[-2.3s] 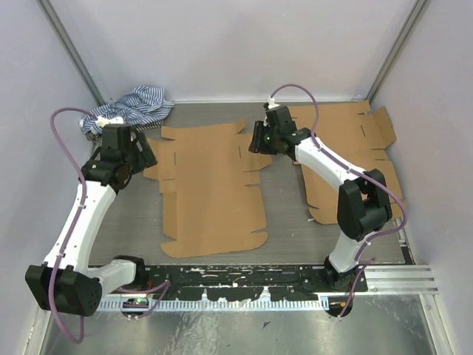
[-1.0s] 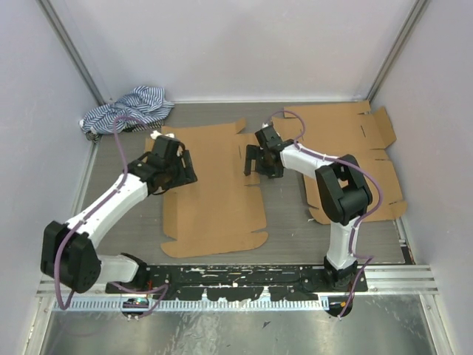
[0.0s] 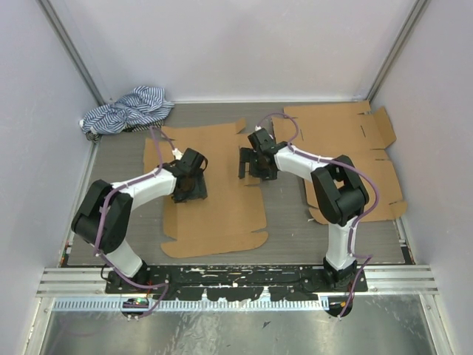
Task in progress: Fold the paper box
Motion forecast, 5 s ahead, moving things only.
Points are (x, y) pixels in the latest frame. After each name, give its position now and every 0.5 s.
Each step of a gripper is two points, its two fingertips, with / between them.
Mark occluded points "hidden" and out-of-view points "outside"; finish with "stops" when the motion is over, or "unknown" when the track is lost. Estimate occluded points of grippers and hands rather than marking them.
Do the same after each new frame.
robot's left gripper: (187, 200)/(203, 197) (187, 201)/(203, 198) (187, 201)/(203, 198) (187, 201)/(203, 198) (187, 201)/(203, 198) (187, 201)/(203, 198) (187, 201)/(203, 198) (187, 201)/(203, 199) (187, 201)/(203, 199) (187, 201)/(203, 199) (169, 196)/(189, 192)
robot's right gripper: (241, 177)/(262, 179) (238, 176)/(259, 178) (236, 174)/(257, 175) (214, 171)/(234, 173) (227, 171)/(248, 173) (245, 170)/(265, 174) (244, 174)/(257, 176) (251, 173)/(255, 174) (239, 174)/(244, 174) (242, 174)/(245, 174) (254, 177)/(255, 177)

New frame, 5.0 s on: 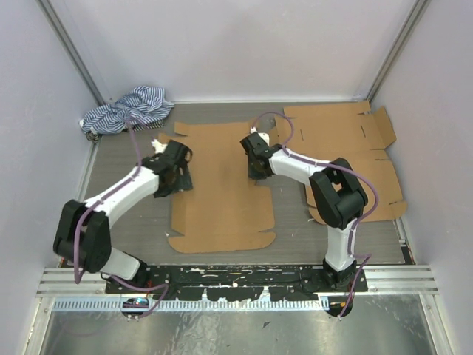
brown cardboard box blank: (220, 187) (225, 195) (225, 198) (224, 198) stops
robot's left gripper: (165, 194)/(186, 188) (162, 191)/(180, 185) (167, 194)/(185, 188) (170, 195)/(187, 190) (173, 194)/(189, 189) (179, 192)/(194, 187) (165, 198)/(182, 194) (167, 200)/(184, 196) (167, 200)/(184, 195) (172, 197)/(188, 192) (175, 195)/(189, 189)
robot's right gripper: (255, 178)/(256, 178) (261, 186)/(262, 186) (260, 188)/(261, 188) stops

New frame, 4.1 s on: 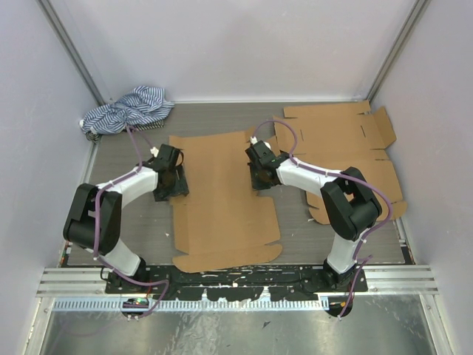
robot's left gripper: (168, 199)/(185, 194) (172, 199)/(188, 194) (178, 196)/(191, 190) (186, 194)/(200, 190) (188, 198)/(202, 195) stops
robot's right gripper: (256, 188)/(257, 188) (258, 189)/(258, 189) (257, 189)/(257, 189) (255, 190)/(255, 190) (249, 192)/(255, 191) (246, 188)/(254, 186) (241, 192)/(249, 190) (238, 194)/(246, 192) (236, 194)/(246, 192) (236, 195)/(239, 194) (235, 195)/(237, 194)

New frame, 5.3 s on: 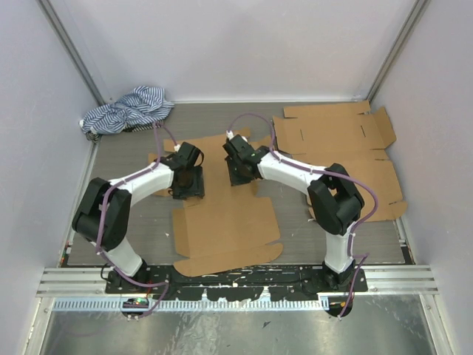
brown cardboard box blank: (220, 202) (220, 202) (220, 202) (220, 202) (220, 202) (222, 201) (227, 202) (227, 202) (227, 202) stops
robot's left gripper: (186, 198)/(201, 196) (167, 161)/(185, 156) (160, 151)/(176, 143) (159, 148)/(175, 141) (162, 150)/(177, 143) (171, 144)/(184, 138) (182, 141)/(195, 135) (190, 134)/(203, 128) (199, 142)/(211, 137) (186, 142)/(199, 137) (174, 139)/(189, 135)
robot's right gripper: (233, 184)/(237, 183) (245, 131)/(258, 131) (241, 134)/(254, 134) (239, 131)/(250, 132) (237, 134)/(247, 134) (234, 133)/(244, 133) (231, 136)/(241, 136) (232, 138)/(241, 139) (233, 138)/(242, 139) (242, 140)/(254, 141) (256, 139)/(269, 139)

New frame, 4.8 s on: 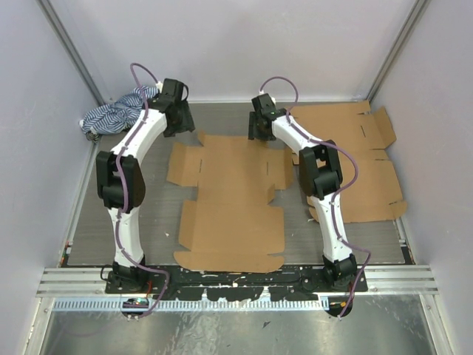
brown cardboard box blank: (231, 202) (229, 204) (226, 205) (218, 205) (220, 211) (220, 211) (221, 214) (224, 218) (229, 222) (227, 227) (220, 222)
robot's left gripper: (175, 134)/(190, 130) (171, 141)/(186, 137) (171, 130)/(188, 125) (181, 118)/(200, 118) (198, 142)/(212, 144) (208, 154)/(219, 158) (210, 164)/(219, 168) (212, 165)/(221, 169) (211, 172)/(211, 172) (202, 175)/(202, 175) (200, 172)/(200, 172)
robot's right gripper: (253, 139)/(266, 139) (267, 139)/(267, 139) (260, 129)/(260, 129) (248, 140)/(249, 140) (252, 151)/(252, 151) (250, 153)/(251, 152) (249, 153)/(250, 153) (249, 154)/(250, 154) (251, 156)/(262, 152) (284, 137)/(296, 138) (265, 149)/(272, 148)

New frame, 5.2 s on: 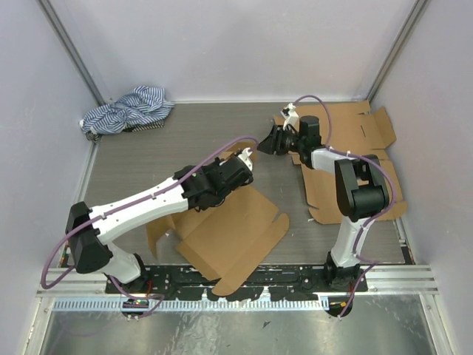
brown cardboard box blank: (218, 217) (226, 217) (228, 217) (229, 217) (231, 216) (231, 217) (237, 220) (241, 224) (240, 227) (237, 228) (233, 227)
robot's left gripper: (201, 173)/(201, 173) (202, 172)/(202, 172) (200, 171)/(200, 171) (199, 172)/(199, 172) (199, 173)/(199, 173) (199, 173)/(199, 173) (203, 173)/(203, 173) (208, 177)/(208, 177) stops
robot's right gripper: (256, 147)/(262, 147) (245, 145)/(249, 143) (244, 162)/(248, 159) (243, 167)/(247, 162) (237, 177)/(241, 170) (235, 169)/(240, 160) (237, 170)/(240, 160) (245, 171)/(247, 160) (250, 175)/(248, 162) (255, 174)/(251, 161) (271, 161)/(268, 150)

